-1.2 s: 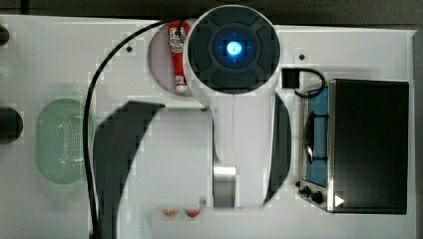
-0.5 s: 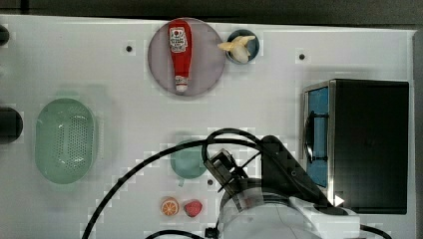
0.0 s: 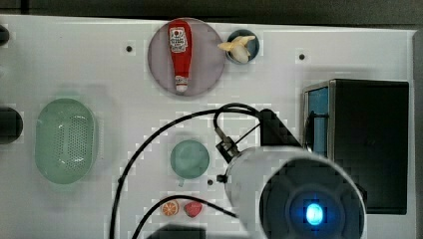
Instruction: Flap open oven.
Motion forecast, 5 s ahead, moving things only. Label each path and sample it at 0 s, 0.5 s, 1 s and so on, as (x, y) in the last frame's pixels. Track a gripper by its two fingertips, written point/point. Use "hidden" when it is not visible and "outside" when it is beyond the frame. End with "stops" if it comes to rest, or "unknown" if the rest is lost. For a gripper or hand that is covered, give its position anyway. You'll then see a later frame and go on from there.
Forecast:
blue oven door with black handle: (317, 137) (317, 137) (317, 137) (317, 137) (317, 137) (317, 137) (316, 137) (307, 137) (293, 136) (284, 135) (280, 135)
gripper: (247, 176)/(237, 163) (270, 170)/(261, 160) (313, 152)/(301, 147) (335, 142)/(322, 140) (330, 147)/(319, 145) (329, 140)/(318, 139) (324, 138)/(313, 137) (306, 135)/(295, 135) (281, 136)/(271, 136) (265, 138)/(257, 139) (258, 140)/(251, 141)

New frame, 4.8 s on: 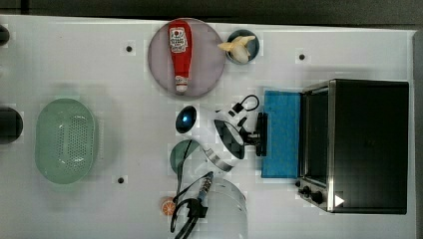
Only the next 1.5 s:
gripper: (259, 142)/(251, 142) (256, 141)/(248, 140) (235, 121)/(226, 116) (249, 101)/(240, 92)

